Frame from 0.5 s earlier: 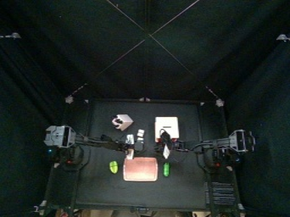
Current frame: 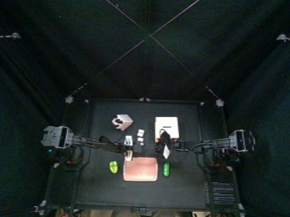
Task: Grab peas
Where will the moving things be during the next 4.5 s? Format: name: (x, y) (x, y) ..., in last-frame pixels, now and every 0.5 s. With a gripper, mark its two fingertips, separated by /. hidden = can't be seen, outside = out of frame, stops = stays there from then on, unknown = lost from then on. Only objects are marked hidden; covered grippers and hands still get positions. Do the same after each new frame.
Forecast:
robot's left gripper: (139, 146)/(139, 155) (137, 149)/(137, 157) (133, 150)/(131, 159) (131, 151)/(129, 160) stops
robot's right gripper: (152, 151)/(155, 145) (153, 154)/(155, 148) (155, 160)/(159, 155) (159, 170)/(163, 166) (163, 172)/(169, 170) (165, 169)/(172, 166) (162, 172)/(170, 168) (162, 172)/(170, 168) (161, 173)/(169, 168) (161, 173)/(167, 169)

